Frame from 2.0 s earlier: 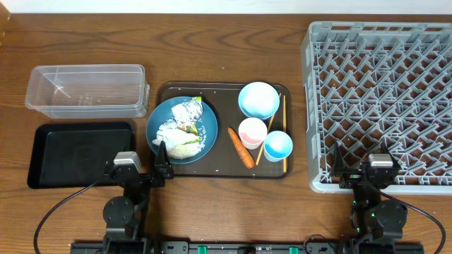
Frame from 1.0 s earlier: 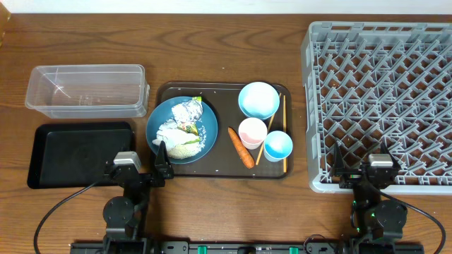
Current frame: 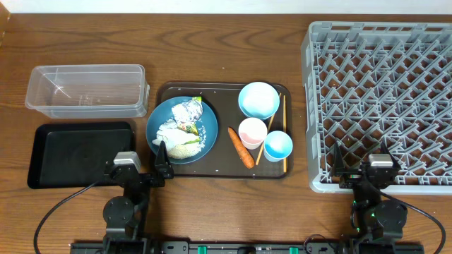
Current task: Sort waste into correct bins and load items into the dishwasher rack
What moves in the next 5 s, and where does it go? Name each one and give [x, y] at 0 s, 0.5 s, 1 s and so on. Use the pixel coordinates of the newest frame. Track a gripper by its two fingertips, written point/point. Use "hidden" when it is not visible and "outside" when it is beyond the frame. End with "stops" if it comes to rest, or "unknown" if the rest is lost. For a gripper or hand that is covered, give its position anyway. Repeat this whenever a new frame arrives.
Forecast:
crumpled white napkin: [173, 135] [173, 135] [173, 135] [173, 135] [173, 135] [173, 135] [173, 136] [175, 134] hidden hidden [115, 93]
robot's left gripper: [127, 146]/[162, 143] [127, 146]/[162, 143] [130, 154]/[164, 149] [120, 139]/[158, 130] [136, 135]/[171, 126] [159, 133]/[188, 127] [172, 141]/[181, 139] [173, 133]/[174, 133] [133, 82]/[133, 81] [105, 80]/[121, 73] [175, 97]/[191, 95]
robot's right gripper: [337, 145]/[378, 144] [337, 145]/[378, 144] [336, 146]/[375, 146] [341, 140]/[381, 143] [337, 134]/[376, 136] stops

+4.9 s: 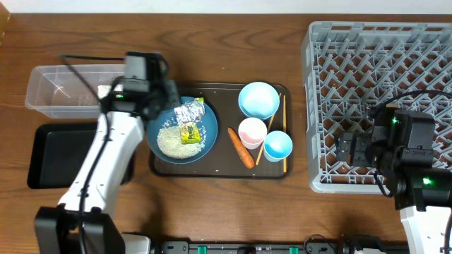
silver and yellow foil wrapper: [189, 120] [189, 120] [189, 120] [188, 120] [186, 120] hidden [106, 95] stops
pink cup: [252, 133] [252, 133] [252, 133] [252, 133] [252, 133] [252, 133] [252, 133] [252, 133] [252, 133] [244, 130] [242, 123]
robot's left gripper: [163, 94]/[179, 91] [191, 108]/[207, 107] [192, 105]/[208, 104] [199, 103]/[199, 103] [194, 98]/[194, 97] [122, 67]/[122, 66] [106, 78]/[124, 70] [182, 105]/[201, 104] [229, 128]/[246, 130] [239, 128]/[240, 128] [220, 104]/[220, 104]
robot's right gripper: [336, 137]/[375, 140] [336, 139]/[375, 141] [336, 139]/[375, 142] [336, 139]/[375, 142] [336, 139]/[375, 142] [336, 139]/[375, 142] [336, 139]/[375, 141] [336, 139]/[375, 141] [336, 139]/[375, 141] [336, 140]/[375, 143] [328, 131]/[365, 129]

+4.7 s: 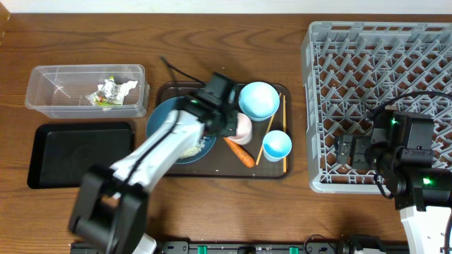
pink cup: [238, 128] [245, 120] [253, 111] [264, 119] [269, 122] [292, 115] [370, 115] [425, 128] [442, 144] [432, 146] [434, 145]
robot's left gripper: [226, 126]/[227, 126] [231, 105]/[231, 105] [243, 115]/[243, 114] [259, 128]/[260, 128] [258, 128]/[259, 127] [241, 125]/[247, 121] [186, 110]/[196, 107] [178, 112]/[189, 109] [178, 115]/[188, 112] [176, 115]/[190, 112] [203, 118]/[221, 118]
robot's right gripper: [336, 141]/[375, 143] [302, 127]/[329, 110] [275, 145]/[279, 112] [261, 139]/[267, 108] [260, 135]/[265, 116] [272, 121]/[283, 109] [361, 113]/[382, 117] [428, 130]/[446, 144] [440, 140]/outside [431, 126]/outside [391, 104]/[420, 119]

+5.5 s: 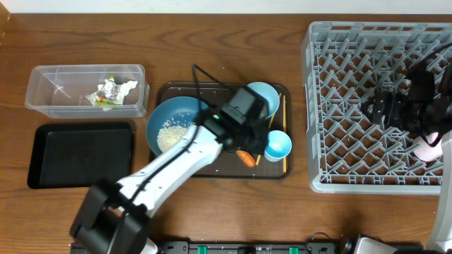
light blue cup: [277, 146] [267, 137] [257, 120] [254, 100] [258, 102] [265, 100] [326, 90] [412, 115] [405, 133] [400, 143] [396, 145]
robot's left gripper: [253, 140]/[269, 144] [264, 150]/[265, 150] [242, 105]/[243, 105] [245, 108]/[245, 108] [247, 110]/[247, 110] [246, 110]/[247, 108] [221, 120]/[224, 119] [209, 117]/[212, 116] [209, 117]/[212, 116] [205, 118]/[211, 115] [204, 119]/[210, 116]
robot's right gripper: [363, 108]/[394, 116] [364, 108]/[395, 116] [347, 107]/[378, 108] [283, 122]/[295, 95] [252, 126]/[255, 97] [254, 118]/[257, 102] [324, 100]/[339, 96] [404, 126]/[422, 136] [395, 142]/[411, 151] [391, 138]/[412, 150] [400, 127]/[423, 141]

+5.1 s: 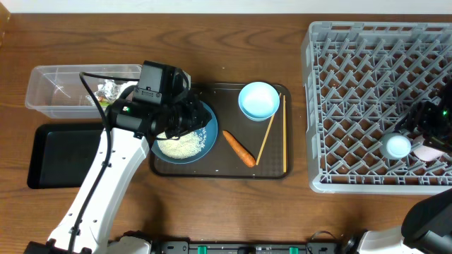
light blue bowl: [258, 100] [258, 100] [258, 100] [258, 100] [258, 102] [258, 100] [314, 62] hidden hidden hidden hidden
robot's left gripper: [204, 119]/[210, 116] [198, 122]/[207, 118] [168, 130]/[185, 125] [160, 130]/[177, 125] stops
robot's right gripper: [400, 127]/[423, 141] [366, 110]/[386, 119] [280, 77]/[304, 68] [265, 92]/[285, 86] [271, 97]/[281, 94] [275, 101]/[275, 101] [327, 45]/[327, 45] outside outside outside [449, 61]/outside

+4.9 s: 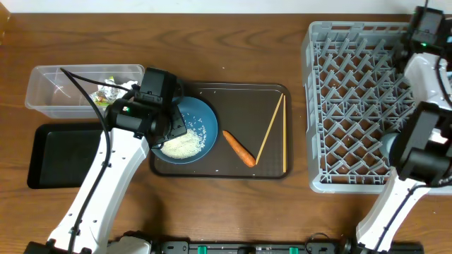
light blue bowl: hidden [435, 38] [427, 36] [424, 36] [420, 36] [417, 35] [417, 35] [418, 35] [422, 37] [428, 45] [428, 45]
robot's right gripper: outside [451, 58]/outside [443, 59]/[445, 59] [414, 61]/[418, 61] [413, 38]/[427, 39] [450, 29]/outside [433, 41]/[447, 53] [430, 50]/[430, 50] outside outside outside

